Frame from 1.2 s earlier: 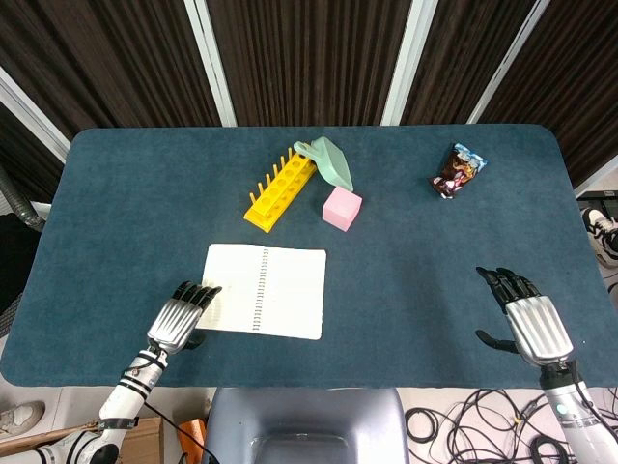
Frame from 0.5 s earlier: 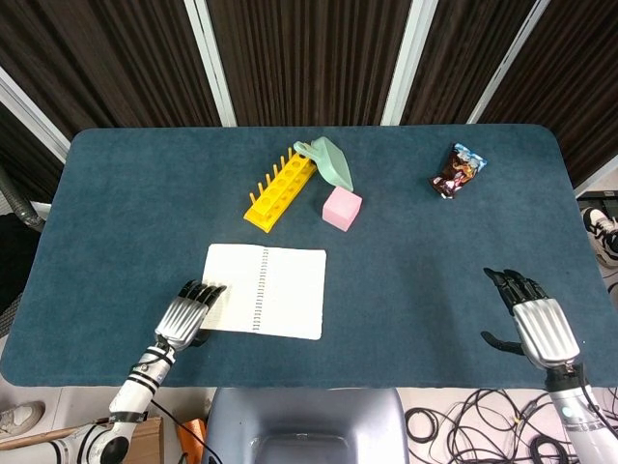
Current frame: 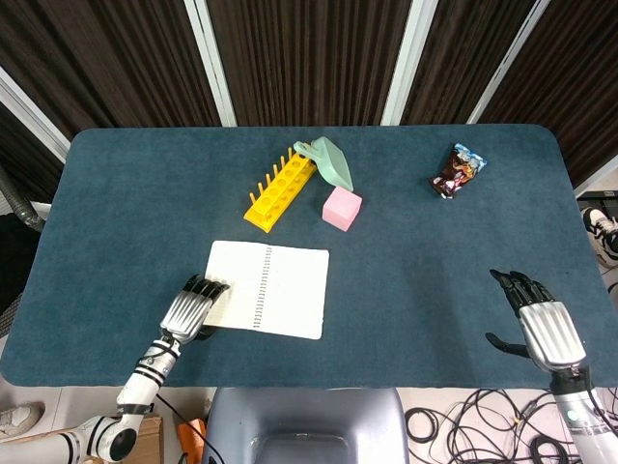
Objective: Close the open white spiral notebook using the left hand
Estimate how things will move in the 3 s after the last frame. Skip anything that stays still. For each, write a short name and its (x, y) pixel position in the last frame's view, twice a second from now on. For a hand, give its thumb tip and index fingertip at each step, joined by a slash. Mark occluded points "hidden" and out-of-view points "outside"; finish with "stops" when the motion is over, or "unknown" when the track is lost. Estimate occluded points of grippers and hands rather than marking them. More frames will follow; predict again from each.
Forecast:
white spiral notebook: (266, 289) (271, 281) (279, 283) (292, 284) (301, 285) stops
left robot hand: (215, 327)/(230, 286) (227, 313)/(236, 280) (240, 311)/(252, 290) (266, 316)/(287, 297) (293, 318)/(320, 289) (296, 320)/(311, 280) (289, 314)/(296, 278)
right robot hand: (487, 334)/(491, 270) (490, 334)/(495, 270) (491, 334)/(497, 270) (494, 334)/(501, 270) stops

